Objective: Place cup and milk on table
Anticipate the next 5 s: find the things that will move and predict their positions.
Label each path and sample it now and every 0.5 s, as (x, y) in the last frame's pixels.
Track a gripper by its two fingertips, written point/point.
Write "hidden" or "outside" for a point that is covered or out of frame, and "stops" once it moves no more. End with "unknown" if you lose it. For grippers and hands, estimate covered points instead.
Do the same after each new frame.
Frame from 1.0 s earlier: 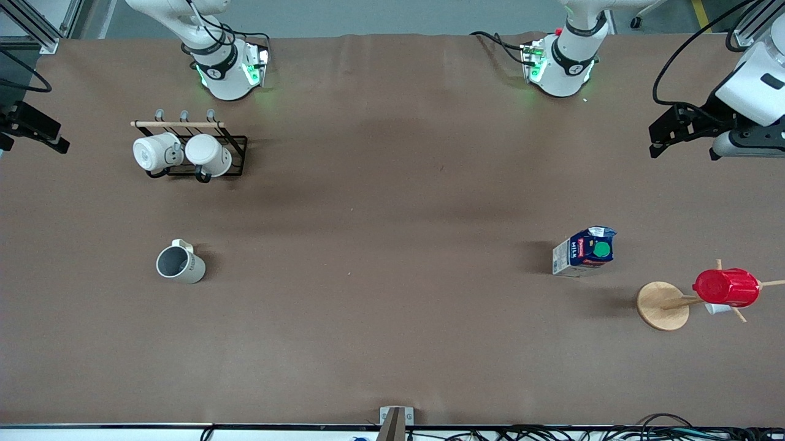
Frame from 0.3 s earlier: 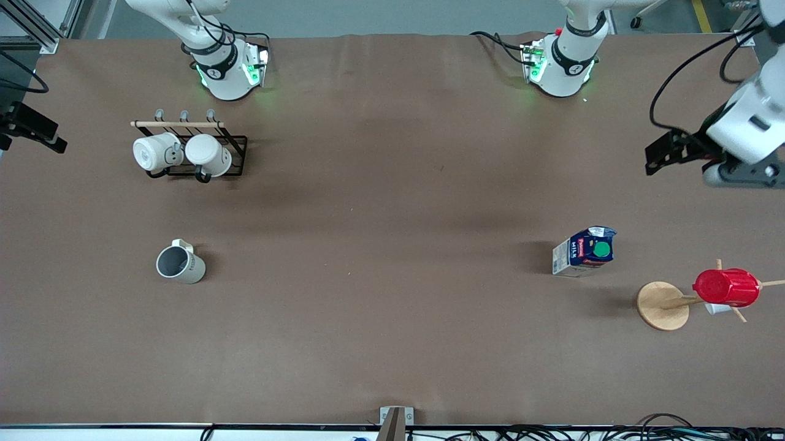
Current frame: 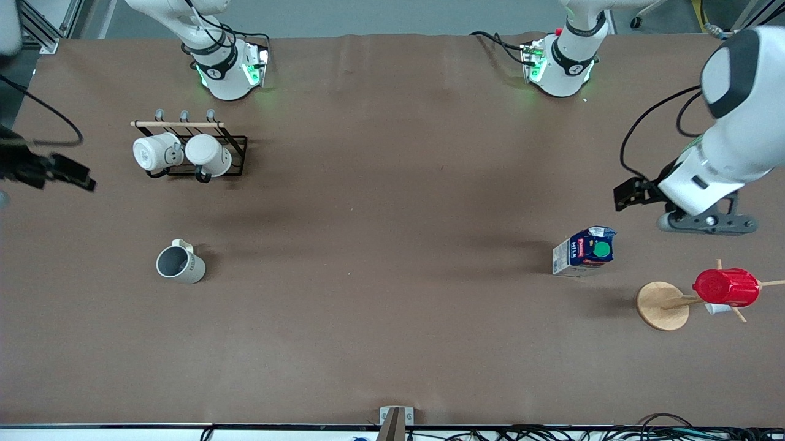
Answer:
grey mug: (180, 262) (180, 262) (180, 262) (180, 262) (181, 263) (206, 269) (301, 260) (374, 255) (385, 250) stops
blue and white milk carton: (583, 251) (583, 251) (583, 251) (583, 251) (584, 251) (591, 245) (596, 245) (577, 245) (547, 250) (514, 251) (479, 251)
robot's left gripper: (619, 208)/(665, 210) (594, 228)/(636, 233) (584, 243)/(621, 248) (581, 243)/(614, 246) (585, 244)/(604, 245) (593, 240)/(606, 241) (603, 239)/(617, 240) (581, 237)/(595, 237) (553, 243)/(567, 242) (510, 244)/(523, 242) (476, 246)/(490, 245)
robot's right gripper: (48, 186)/(94, 189) (105, 248)/(144, 244) (133, 269)/(168, 263) (148, 271)/(174, 265) (164, 270)/(166, 270) (184, 277)/(186, 276) (285, 265)/(287, 265) (359, 257)/(361, 257) (371, 252)/(373, 252) (375, 246)/(377, 246) (361, 248)/(387, 247)

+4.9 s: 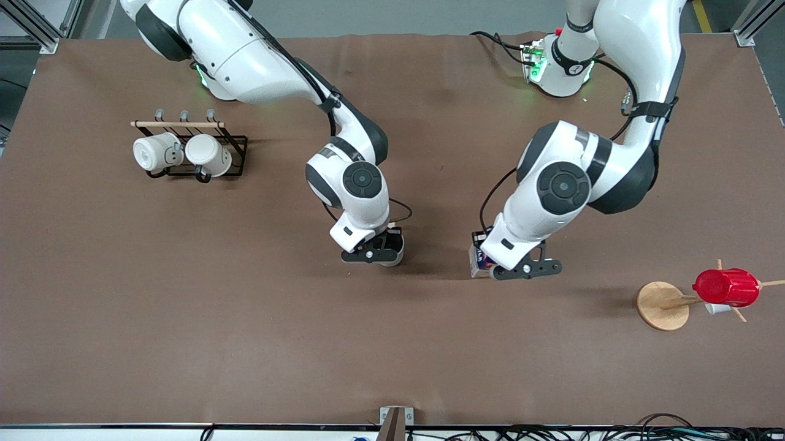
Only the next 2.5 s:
blue and white milk carton: (489, 252) (452, 246) (427, 241) stops
robot's left gripper: (487, 247)/(501, 245) (442, 243)/(454, 242) (420, 233)/(432, 231) (413, 235)/(436, 231) (502, 247)/(546, 240) (633, 193)/(686, 190)
robot's right gripper: (365, 246)/(384, 245) (297, 241)/(337, 249) (127, 202)/(172, 221) outside/(29, 173) (7, 164)/(54, 175) (23, 165)/(69, 176)

